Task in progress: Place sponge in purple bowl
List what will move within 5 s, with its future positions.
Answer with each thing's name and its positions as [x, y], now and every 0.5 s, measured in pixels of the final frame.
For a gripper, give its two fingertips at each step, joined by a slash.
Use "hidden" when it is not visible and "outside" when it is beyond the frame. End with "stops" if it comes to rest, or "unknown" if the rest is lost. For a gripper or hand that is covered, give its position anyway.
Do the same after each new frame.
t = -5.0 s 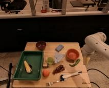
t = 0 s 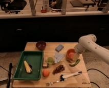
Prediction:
robot's right gripper: [74, 60]/[75, 49] [73, 59]/[74, 48] [72, 58]/[73, 47] [71, 56]/[71, 46] [69, 55]/[70, 45] [68, 54]/[69, 44] [67, 53]/[68, 43] [66, 52]/[67, 43] [66, 51]/[67, 42] [65, 51]/[66, 42] [64, 51]/[65, 42]

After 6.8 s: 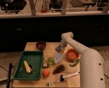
blue sponge: [59, 48] [59, 48] [59, 48] [59, 48] [58, 46] [57, 45] [56, 43] [54, 42] [52, 42] [51, 42] [49, 42]
robot's right gripper: [62, 54]/[60, 45] [61, 53]/[60, 47] [60, 51]/[60, 50] [61, 50]/[60, 49] [60, 48]/[60, 47] [60, 47]/[60, 46] [58, 46]/[58, 45] [56, 44]/[55, 43] [52, 44]/[52, 43] [50, 44]/[50, 43] [48, 44]/[48, 43]

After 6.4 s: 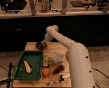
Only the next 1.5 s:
blue sponge: [44, 42] [43, 42] [41, 43] [41, 43]
robot's right gripper: [46, 44]/[45, 43] [45, 44]/[44, 43] [43, 44]/[42, 43] [42, 44]/[41, 43]

